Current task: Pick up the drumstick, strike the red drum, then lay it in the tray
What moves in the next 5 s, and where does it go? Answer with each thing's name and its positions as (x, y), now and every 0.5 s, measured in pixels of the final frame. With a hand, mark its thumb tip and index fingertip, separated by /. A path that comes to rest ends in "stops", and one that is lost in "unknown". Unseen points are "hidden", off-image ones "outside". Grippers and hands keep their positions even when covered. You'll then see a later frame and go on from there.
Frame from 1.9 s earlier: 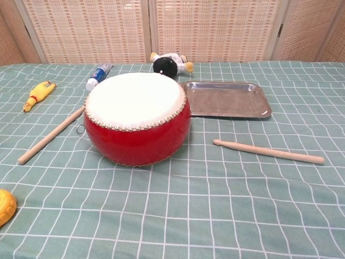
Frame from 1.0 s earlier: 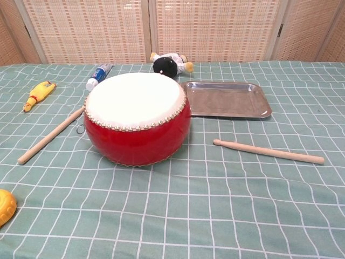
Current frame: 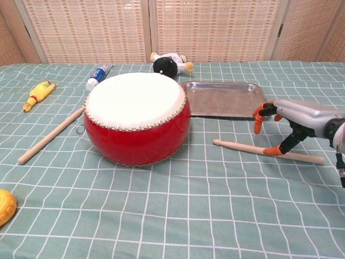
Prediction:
wooden drumstick: (268, 152) (268, 152) (267, 151) (270, 123) (287, 82) (301, 80) (288, 93) (295, 98) (287, 100) (276, 105) (274, 114)
robot hand with orange fingertips: (265, 152)/(257, 132) (248, 152)/(243, 140) (245, 154)/(240, 145) (259, 124)/(256, 113) (289, 71)/(286, 68) (308, 66)/(303, 62) (295, 79)/(289, 76) (282, 88)/(276, 82) (267, 102)/(263, 97) (258, 113)/(259, 108) (255, 121)/(263, 115)

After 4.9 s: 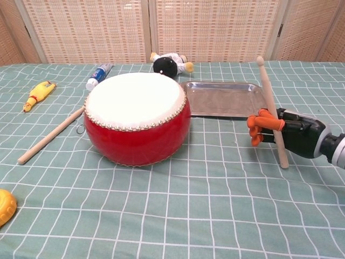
wooden drumstick: (273, 113) (280, 117) (294, 91) (274, 67) (228, 66) (187, 65) (193, 63) (190, 53) (184, 53) (187, 67) (189, 68)
robot hand with orange fingertips: (256, 120)/(260, 113) (254, 122)/(272, 120) (264, 103)/(288, 100) (250, 88)/(275, 82) (218, 85)/(235, 77) (189, 81)/(199, 72) (196, 77)/(205, 69) (192, 70)/(203, 62) (187, 70)/(198, 62) (191, 82)/(201, 74) (192, 84)/(202, 75)

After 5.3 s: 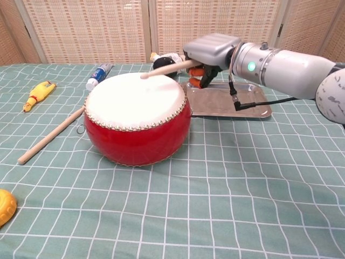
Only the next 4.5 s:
wooden drumstick: (188, 64) (190, 66) (187, 51) (190, 58) (211, 56) (231, 67) (233, 88) (229, 103) stops
robot hand with orange fingertips: (191, 80)/(201, 72) (193, 81)/(203, 73) (190, 69)/(201, 61) (192, 75)/(202, 67) (211, 74)/(221, 66) (227, 84)/(235, 76) (229, 94)/(231, 82) (226, 94)/(220, 76) (282, 79)/(273, 51) outside

